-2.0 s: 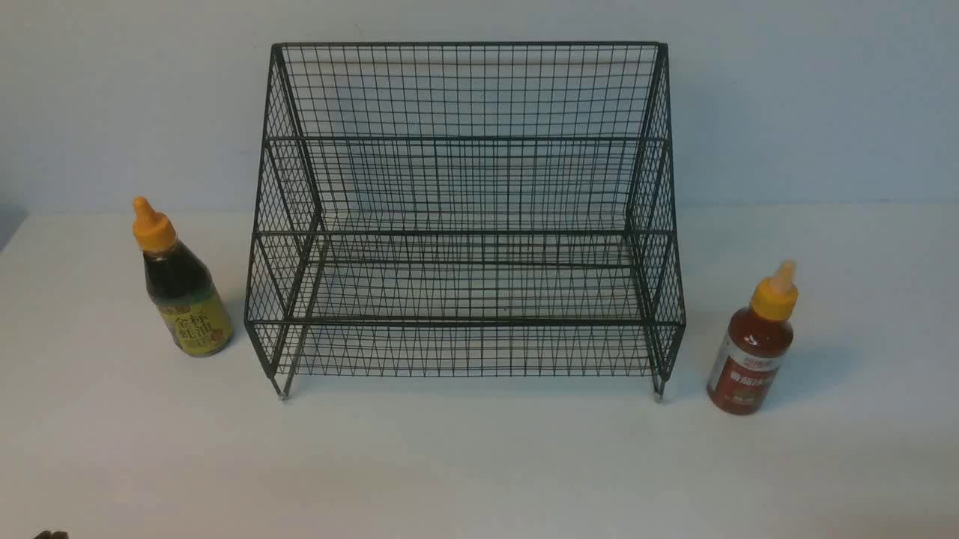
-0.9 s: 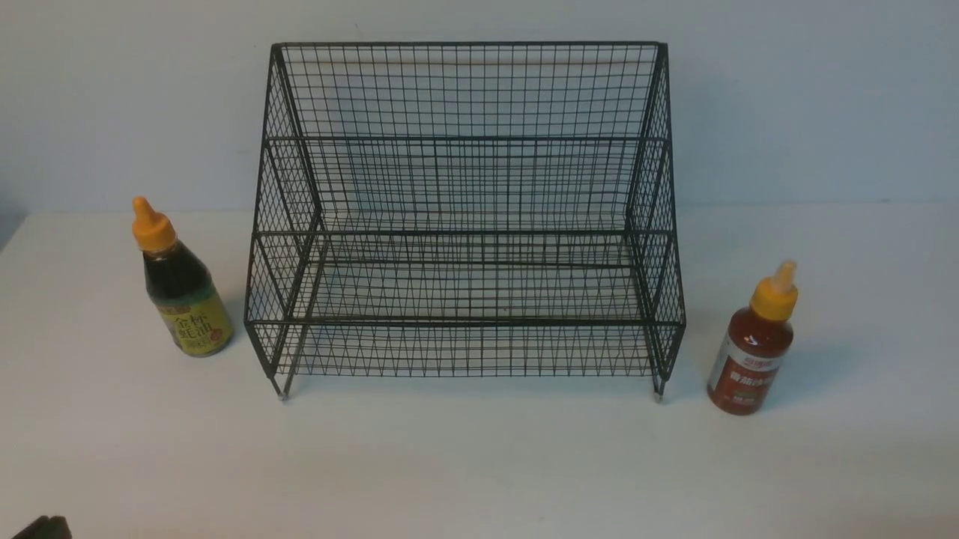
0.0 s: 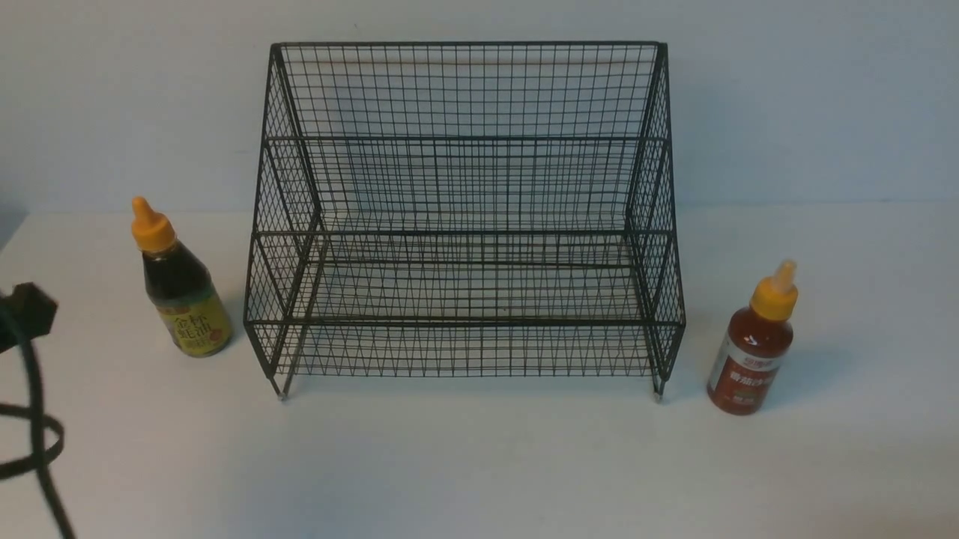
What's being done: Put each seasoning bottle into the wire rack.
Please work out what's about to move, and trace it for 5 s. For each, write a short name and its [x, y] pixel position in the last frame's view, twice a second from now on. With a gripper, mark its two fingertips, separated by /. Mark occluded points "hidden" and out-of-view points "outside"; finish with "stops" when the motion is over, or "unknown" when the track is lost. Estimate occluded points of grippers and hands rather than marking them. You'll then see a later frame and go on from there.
dark sauce bottle with yellow-green label: [181, 284] [181, 284] [181, 284] [172, 274] [127, 219] [120, 108] [283, 105] [346, 162] [346, 222] [370, 232] [370, 232]
robot's left gripper: outside [73, 201]/[111, 195] [117, 213]/[175, 203] [135, 222]/[168, 216] [97, 136]/[138, 137] outside outside [327, 73]/[357, 79] [328, 149]/[358, 152] [310, 143]/[365, 149] [46, 78]/[47, 78]

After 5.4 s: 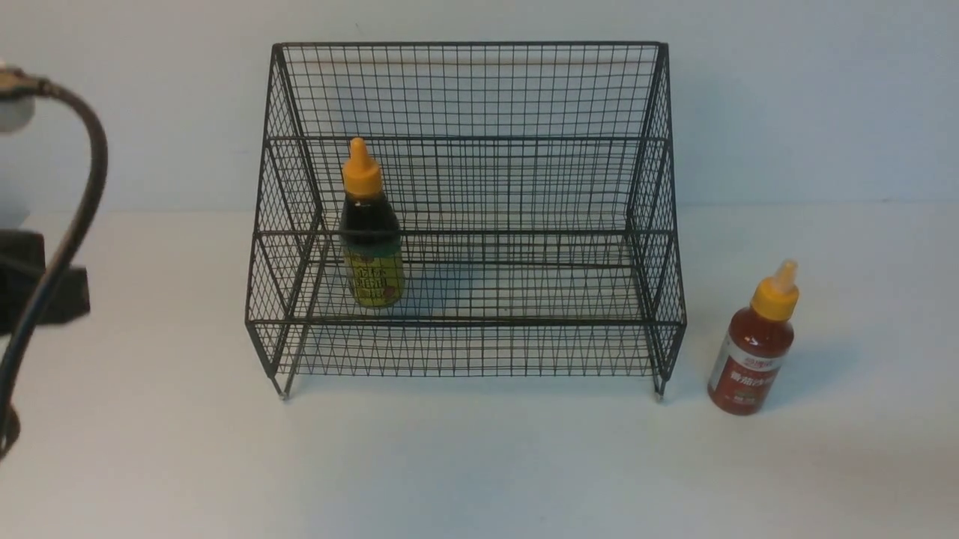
red sauce bottle with yellow cap: [754, 346] [754, 346] [754, 346] [754, 346] [754, 346] [761, 338] [796, 301] [753, 223] [632, 206] [602, 246] [581, 289]
robot's left gripper: [35, 261]/[35, 261] [28, 448]/[28, 448] [20, 459]/[20, 459] [20, 480]/[20, 480] [5, 496]/[5, 496] [2, 509]/[2, 509] [2, 511]/[2, 511] outside outside stops
robot's right gripper: outside outside outside [887, 219]/[887, 219] [791, 238]/[820, 234] [745, 275]/[796, 270] [770, 255]/[804, 252] [802, 92]/[843, 85] [598, 115]/[632, 104] [559, 177]/[588, 167] [553, 211]/[584, 200]

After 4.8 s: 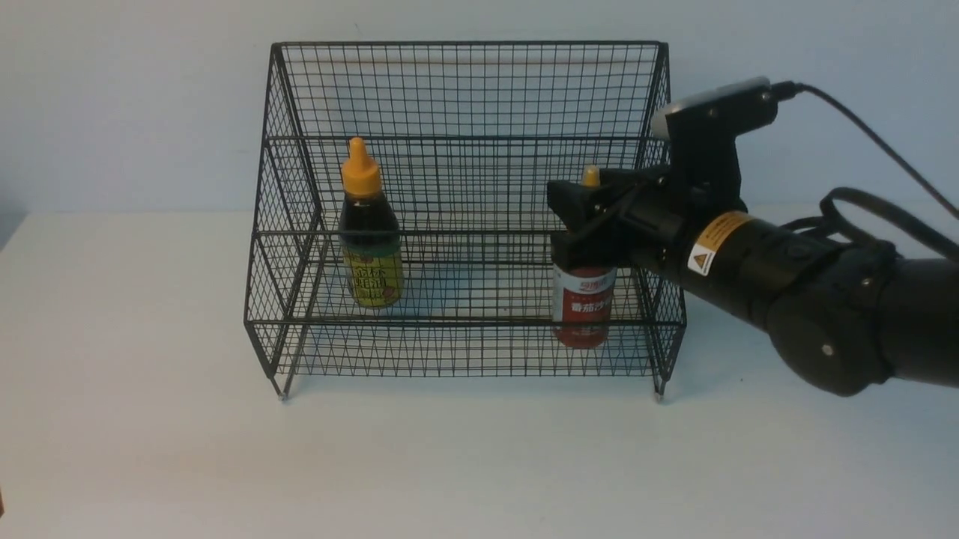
red sauce bottle with yellow cap: [586, 268] [583, 292] stops
robot's right gripper: [557, 192]/[586, 182] [562, 201]/[611, 194] [796, 75]/[828, 67] outside outside outside outside outside stops

